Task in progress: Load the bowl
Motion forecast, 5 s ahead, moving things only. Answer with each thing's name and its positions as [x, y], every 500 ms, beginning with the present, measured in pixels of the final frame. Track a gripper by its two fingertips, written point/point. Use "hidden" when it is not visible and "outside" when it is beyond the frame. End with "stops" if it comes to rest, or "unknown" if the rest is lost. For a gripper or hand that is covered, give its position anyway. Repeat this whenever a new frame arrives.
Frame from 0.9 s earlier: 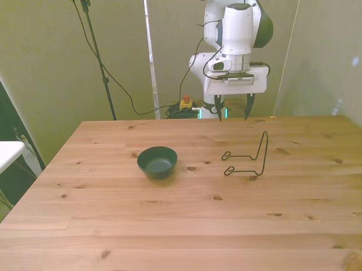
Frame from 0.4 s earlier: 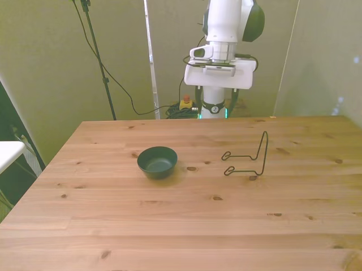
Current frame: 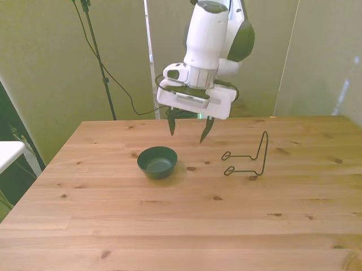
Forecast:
dark green bowl: [157, 163] [157, 163] [157, 163] [157, 163] [157, 163] [157, 163] [158, 166] [183, 142] [210, 114] [223, 123] [233, 129]
gripper: [176, 131]/[202, 138] [163, 142]/[189, 151] [155, 147]/[181, 153] [163, 158]/[188, 163] [164, 161]/[185, 165] [170, 164]/[181, 167] [176, 165]/[178, 166] [203, 147]/[203, 147] [224, 99]/[224, 99] [232, 107]/[232, 107] [244, 111]/[244, 111]

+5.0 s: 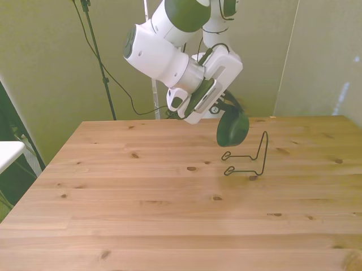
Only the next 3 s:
dark green bowl: [232, 128] [243, 139] [245, 143] [242, 148] [244, 150] [245, 151] [246, 152]
gripper: [242, 111]/[242, 111] [254, 125]/[254, 125] [256, 130]/[256, 130] [253, 133]/[253, 133] [260, 132]/[260, 132] [255, 136]/[255, 136] [255, 136]/[255, 136]

